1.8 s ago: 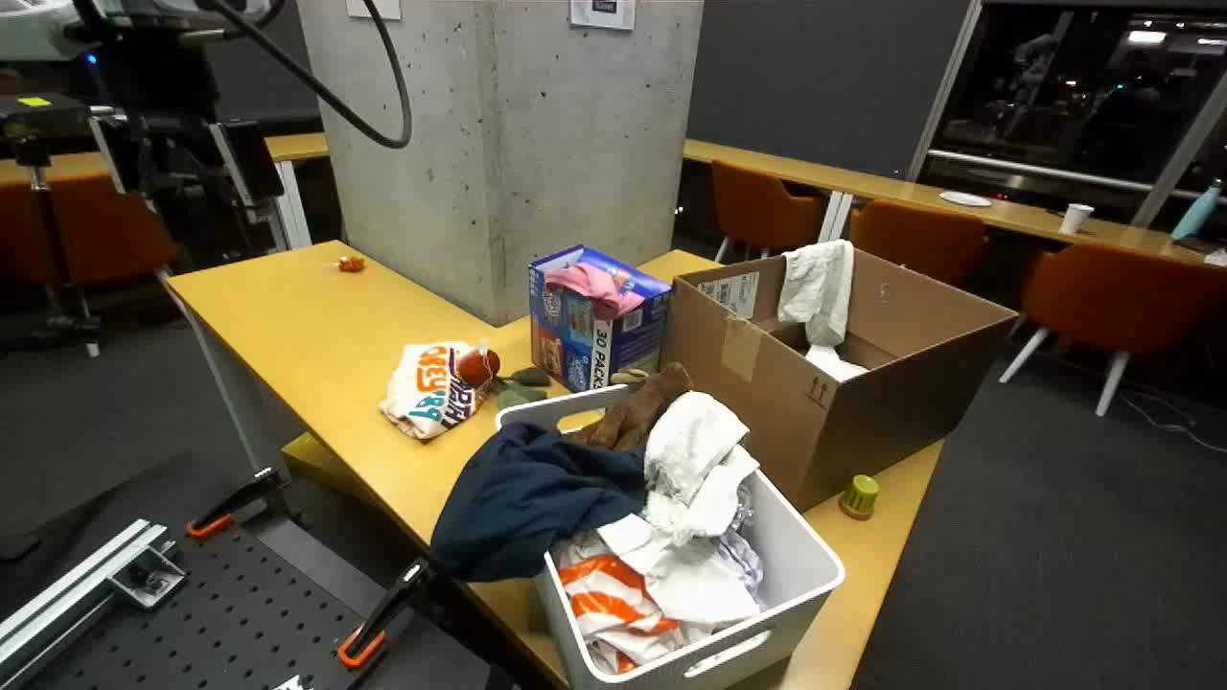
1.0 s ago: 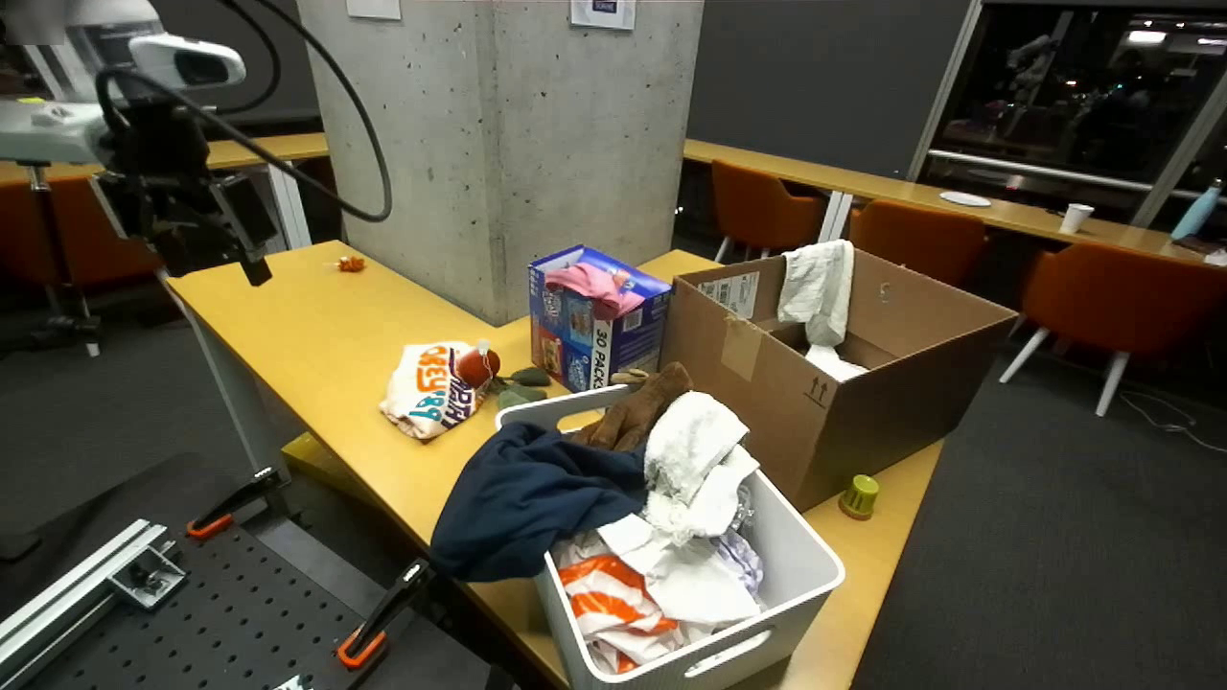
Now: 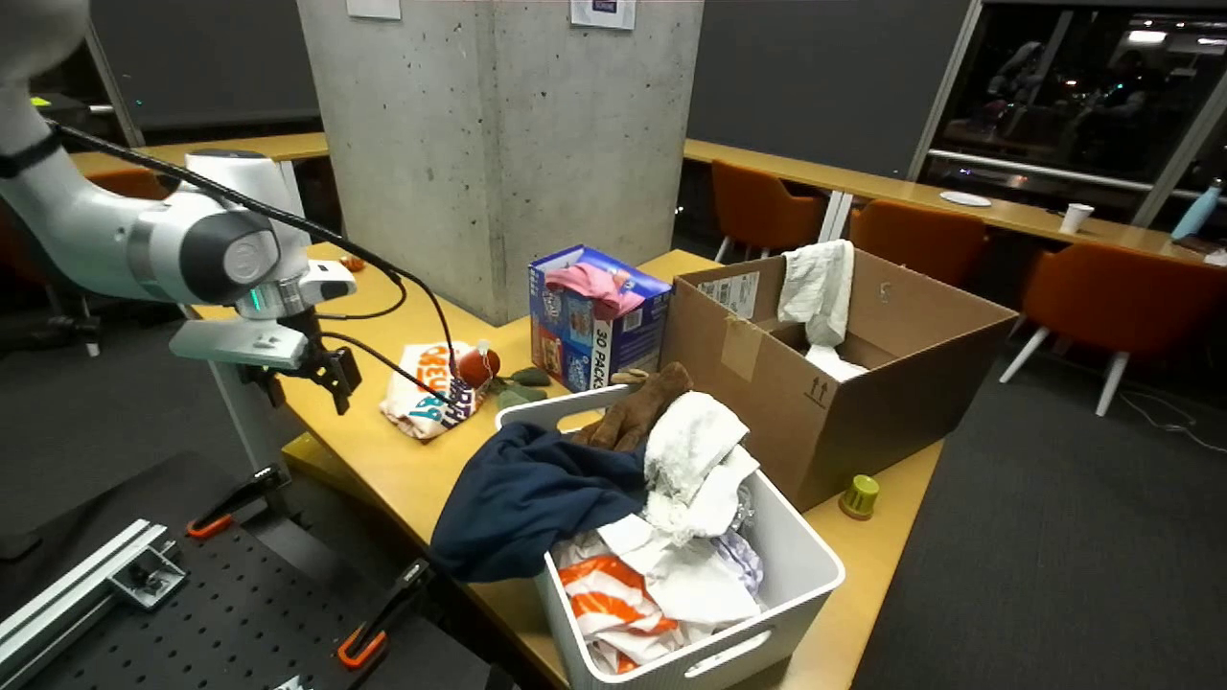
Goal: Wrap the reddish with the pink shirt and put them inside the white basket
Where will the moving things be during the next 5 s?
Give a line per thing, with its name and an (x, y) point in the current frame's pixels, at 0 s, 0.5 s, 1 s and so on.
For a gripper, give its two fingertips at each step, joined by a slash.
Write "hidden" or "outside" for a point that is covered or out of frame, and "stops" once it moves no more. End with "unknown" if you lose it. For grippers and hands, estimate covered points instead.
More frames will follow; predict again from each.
pink printed shirt: (431, 389) (431, 389) (431, 389) (431, 389) (431, 389) (431, 389) (427, 383) (391, 356) (380, 333) (372, 321) (379, 314)
red plush radish with green leaves: (498, 378) (498, 378) (498, 378) (498, 378) (498, 378) (498, 378) (495, 377) (470, 372) (458, 370) stops
gripper: (340, 410)/(281, 404) (388, 410)/(337, 409) (417, 385)/(370, 387) (418, 387)/(373, 390) (416, 381)/(384, 383) (412, 384)/(404, 384) (417, 355)/(416, 355) (390, 303)/(389, 303) (378, 263)/(377, 263) (363, 244)/(361, 244) (350, 236)/(348, 236)

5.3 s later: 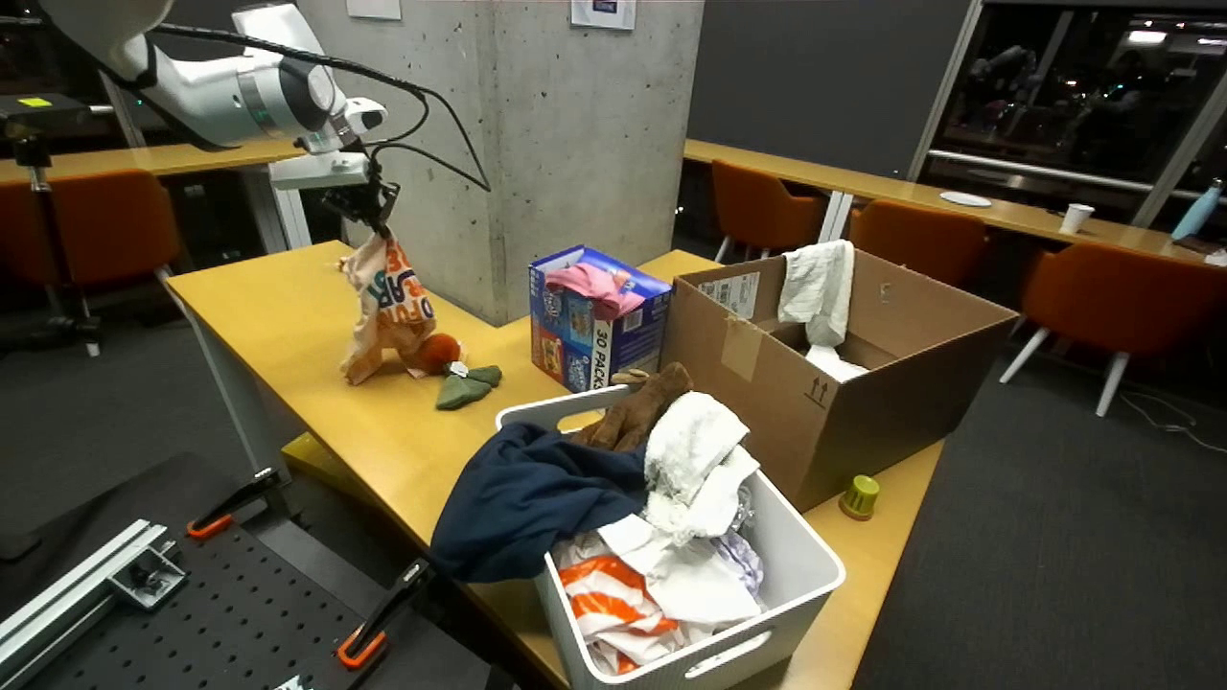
pink printed shirt: (387, 310) (414, 325) (424, 356) (436, 369) (437, 370) (437, 370) (437, 370) (435, 370) (433, 372) (435, 366) (437, 360)
gripper: (386, 235)/(385, 235) (430, 258)/(429, 258) (464, 313)/(463, 313) (476, 313)/(455, 313) (424, 340)/(381, 341) (413, 372)/(370, 377) (432, 384)/(393, 384) (438, 383)/(401, 377) (432, 383)/(414, 380) (427, 364)/(426, 364) (440, 311)/(439, 311)

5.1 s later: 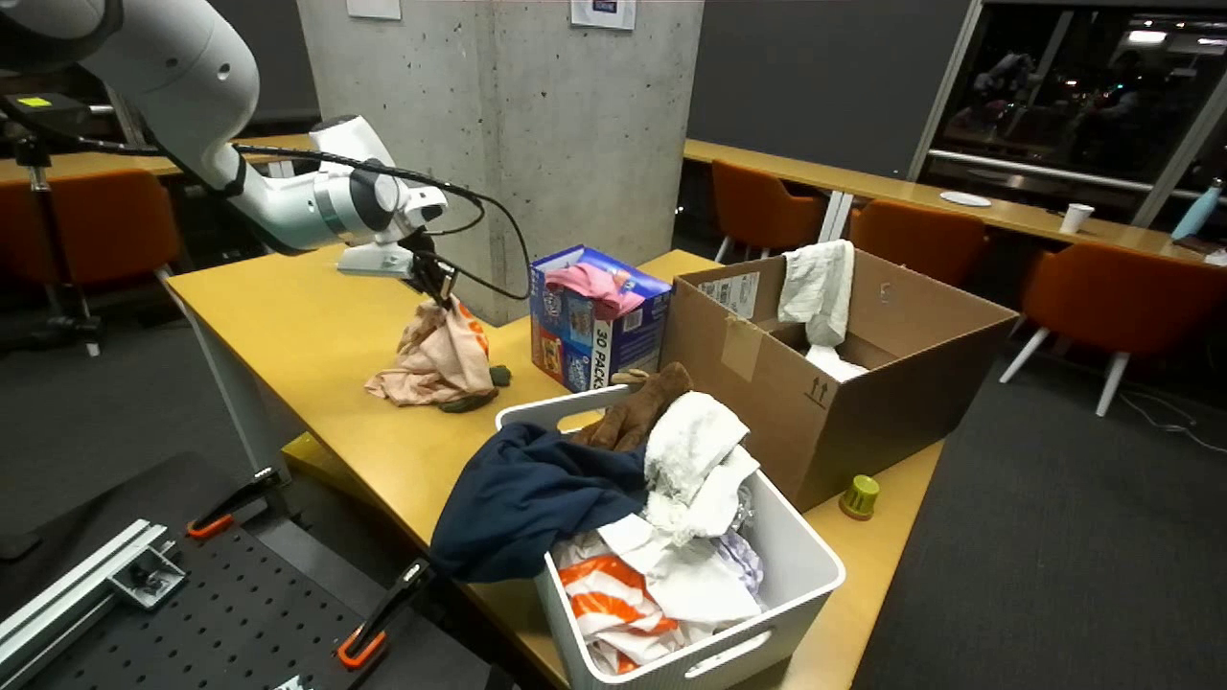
gripper: (447, 307)/(446, 307) (452, 300)/(451, 300) (443, 306)/(433, 306) (450, 289)/(419, 289) (417, 313)/(377, 305) (417, 353)/(379, 340) (421, 359)/(382, 348) (433, 351)/(393, 343) (450, 335)/(410, 330) (469, 342)/(430, 337) (473, 346)/(434, 342)

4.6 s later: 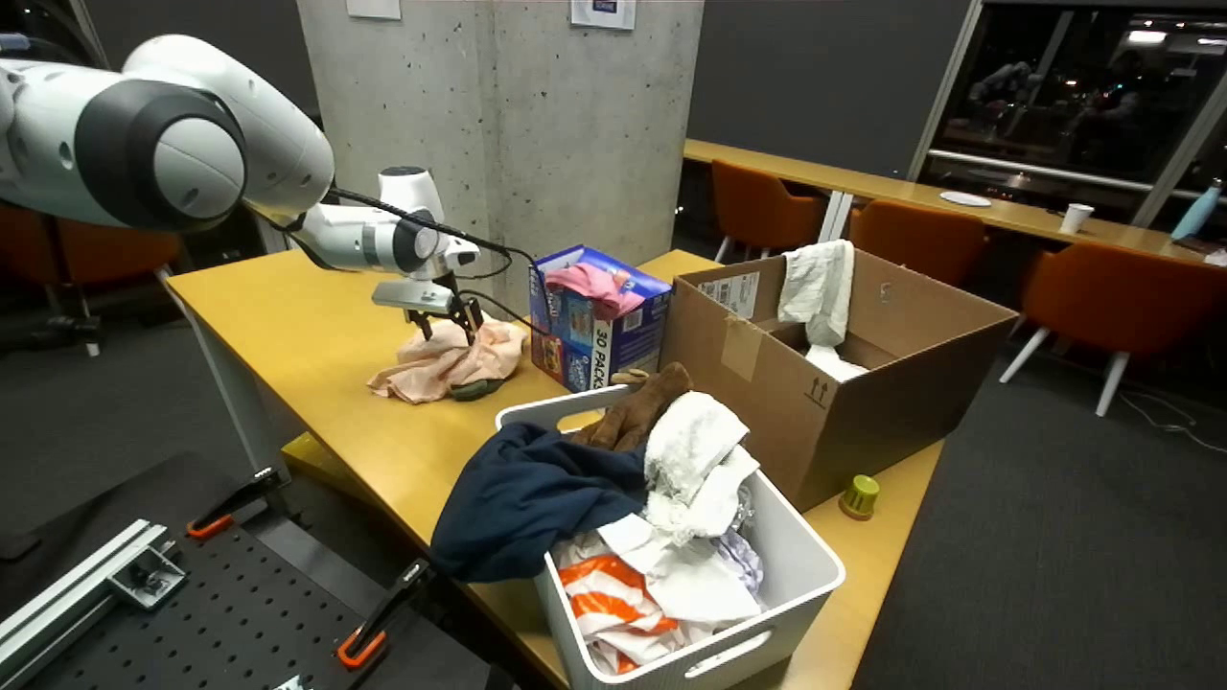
pink printed shirt: (453, 358) (453, 358) (453, 358) (453, 358) (453, 356) (444, 343) (411, 312) (343, 275) (326, 304) (344, 339) (365, 349)
red plush radish with green leaves: (464, 366) (464, 366) (464, 366) (464, 366) (459, 364) (446, 351) (410, 315) (344, 269) (329, 298) (351, 346) (375, 366)
gripper: (471, 343)/(431, 338) (473, 344)/(435, 339) (473, 333)/(435, 328) (469, 355)/(433, 350) (458, 354)/(441, 351) (451, 342)/(442, 339) (415, 283)/(404, 279) (340, 232)/(328, 226) (318, 242)/(306, 234) (363, 305)/(351, 298) (365, 315)/(352, 311)

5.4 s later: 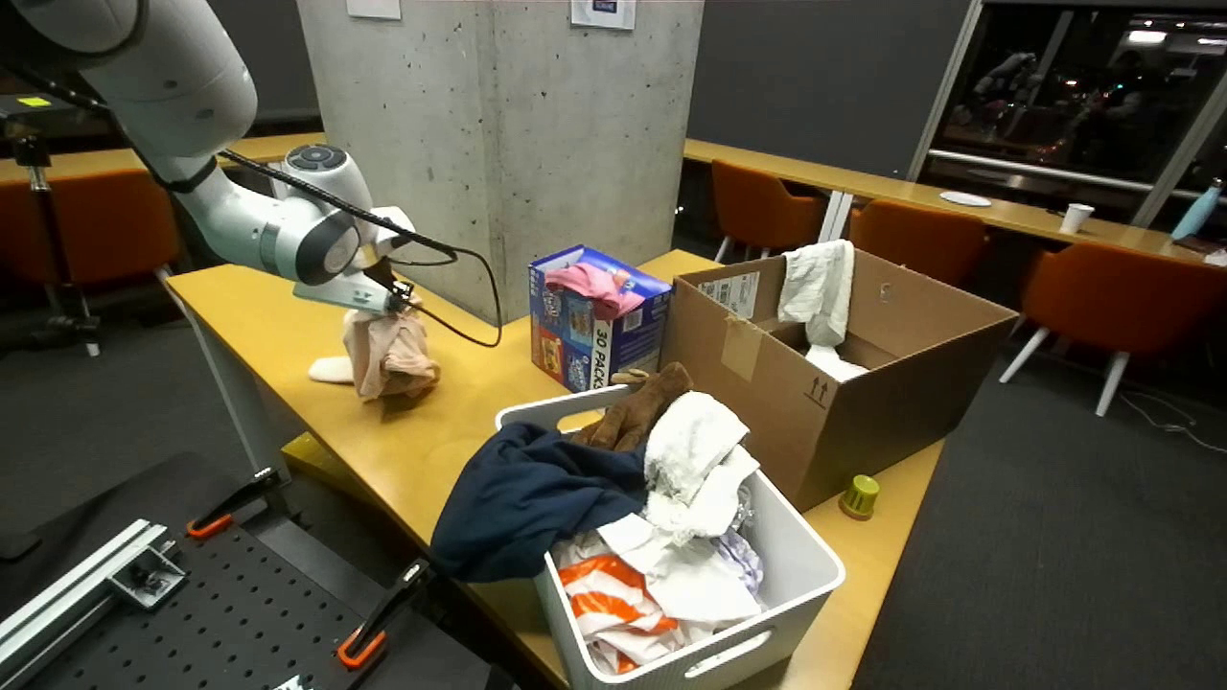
pink printed shirt: (383, 353) (393, 367) (395, 368) (395, 368) (393, 369) (391, 369) (389, 370) (389, 367) (409, 362) (438, 353) (467, 343)
gripper: (393, 315)/(381, 313) (412, 342)/(396, 339) (433, 312)/(395, 306) (442, 307)/(399, 300) (415, 344)/(372, 335) (412, 376)/(370, 368) (408, 386)/(369, 380) (402, 386)/(386, 383) (424, 364)/(421, 363) (448, 335)/(445, 335) (477, 324)/(474, 323)

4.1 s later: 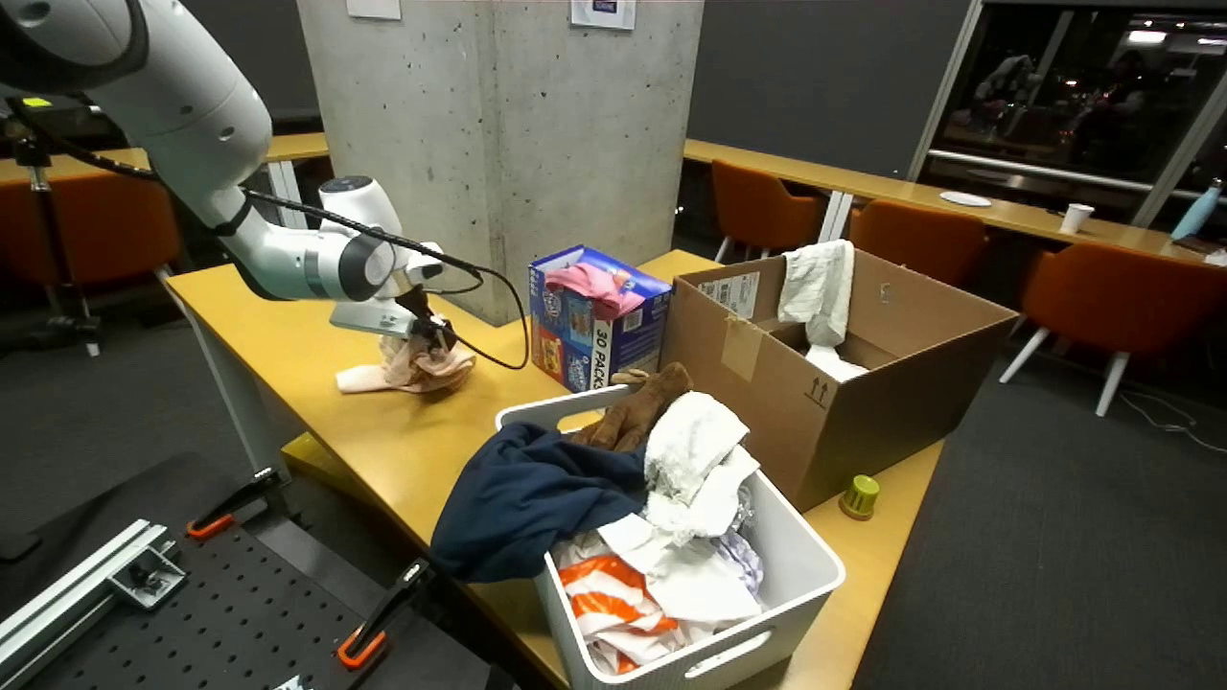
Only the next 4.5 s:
pink printed shirt: (416, 360) (446, 350) (475, 340) (506, 348) (539, 391) (567, 437) (573, 496) (582, 498) stops
gripper: (432, 355)/(429, 355) (454, 331)/(451, 330) (484, 322)/(481, 321) (517, 329)/(514, 328) (569, 381)/(566, 379) (581, 480)/(578, 477) (581, 565)/(579, 561) (609, 554)/(591, 529) (598, 438)/(560, 403) (444, 324)/(406, 295)

